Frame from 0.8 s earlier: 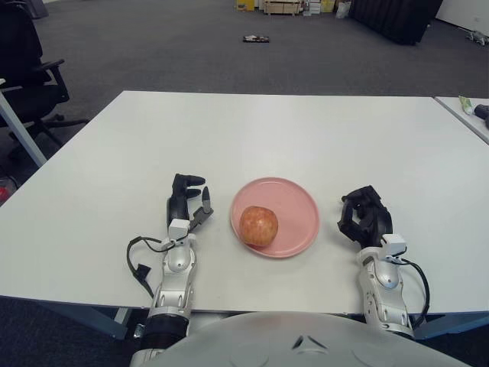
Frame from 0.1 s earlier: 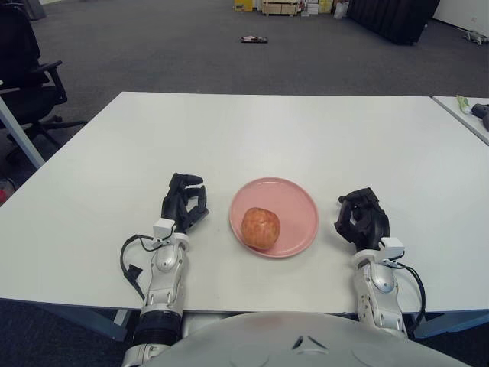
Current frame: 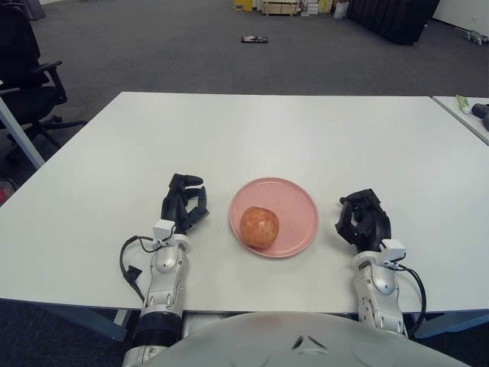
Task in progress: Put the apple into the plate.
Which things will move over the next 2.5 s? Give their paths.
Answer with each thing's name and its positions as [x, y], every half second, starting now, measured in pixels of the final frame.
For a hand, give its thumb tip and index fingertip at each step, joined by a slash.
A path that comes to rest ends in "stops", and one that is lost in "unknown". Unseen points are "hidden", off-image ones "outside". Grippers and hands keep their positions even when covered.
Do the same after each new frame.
left robot hand: [203, 187]/[202, 181] [202, 190]/[201, 184] [203, 193]/[202, 187] [204, 195]/[203, 189] stops
right robot hand: [347, 203]/[342, 200] [349, 205]/[344, 202] [352, 206]/[346, 203] [353, 208]/[347, 205] stops

